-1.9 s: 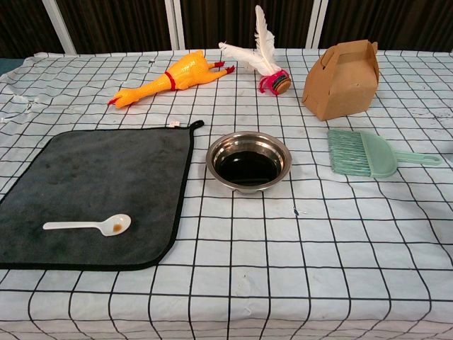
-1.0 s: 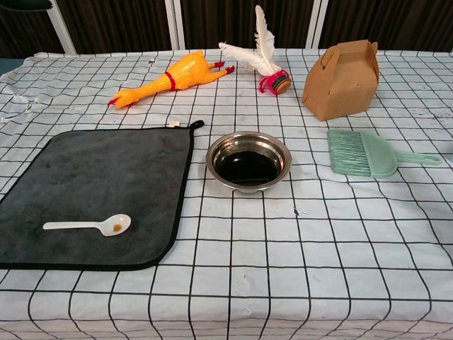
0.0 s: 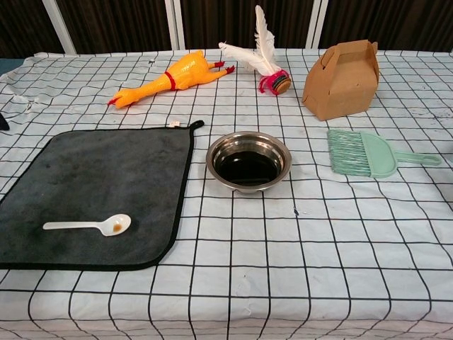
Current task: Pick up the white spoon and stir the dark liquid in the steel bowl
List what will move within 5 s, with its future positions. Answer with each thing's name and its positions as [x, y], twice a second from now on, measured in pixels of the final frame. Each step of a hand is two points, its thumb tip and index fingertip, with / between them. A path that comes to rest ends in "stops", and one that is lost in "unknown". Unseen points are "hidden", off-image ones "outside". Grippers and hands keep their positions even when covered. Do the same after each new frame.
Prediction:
white plastic spoon: [92, 225] [92, 225] [92, 225] [92, 225] [92, 225] [92, 225] [93, 225] [90, 229] [86, 221] [72, 205] [73, 172]
grey robot hand with black fingers: [7, 127]/[0, 92] [35, 189]/[50, 156] [55, 228]/[79, 202] [57, 229]/[73, 213] [53, 231]/[64, 218] [54, 230]/[64, 220] [58, 229]/[67, 220] [57, 225]/[64, 219] [55, 212]/[62, 205] [54, 198]/[59, 191] [52, 165]/[56, 158]

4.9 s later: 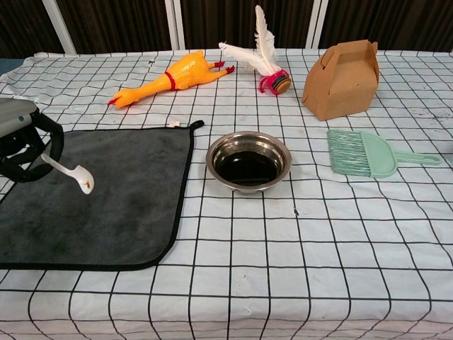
white plastic spoon: [71, 174] [79, 167] [132, 125] [189, 101] [226, 110] [252, 125] [247, 131] [252, 135] [269, 144] [271, 153] [253, 152]
grey robot hand with black fingers: [51, 166]/[54, 159] [57, 161]/[60, 153] [109, 113]/[114, 106] [168, 80]/[174, 75] [210, 84]/[218, 79] [241, 94]/[250, 90] [241, 101]/[250, 97] [249, 107]/[258, 103] [271, 118]/[280, 114] [275, 127]/[284, 123] [254, 124]/[263, 120]

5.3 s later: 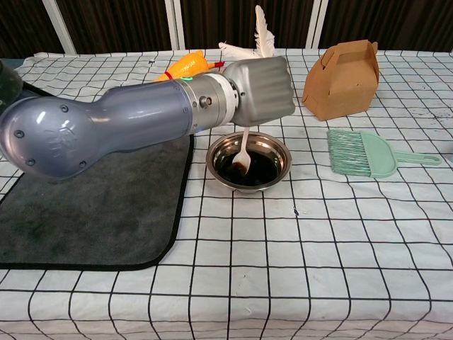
white plastic spoon: [243, 147] [263, 142] [276, 152] [250, 163] [242, 152] [250, 146] [269, 155] [259, 160] [236, 154] [249, 145] [267, 145]
grey robot hand with black fingers: [244, 120]/[253, 115] [261, 114]/[270, 110] [280, 125]/[289, 120] [253, 135]/[263, 131] [242, 124]/[251, 120] [249, 117]/[258, 113] [268, 127]/[277, 123] [262, 132]/[272, 128] [236, 125]/[246, 121] [249, 118]/[258, 113] [267, 117]/[276, 113]

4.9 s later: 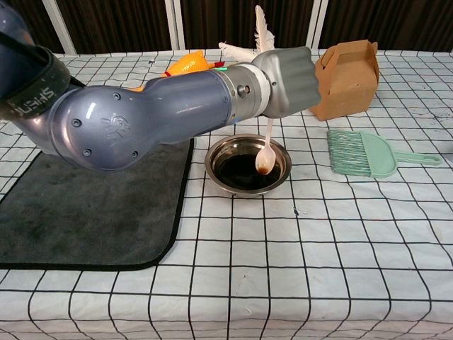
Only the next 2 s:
white plastic spoon: [268, 142] [267, 154] [256, 154] [259, 155] [256, 158]
grey robot hand with black fingers: [267, 115]/[276, 110] [265, 127]/[275, 123] [253, 124]/[267, 120] [235, 105]/[264, 95] [162, 34]/[183, 16]

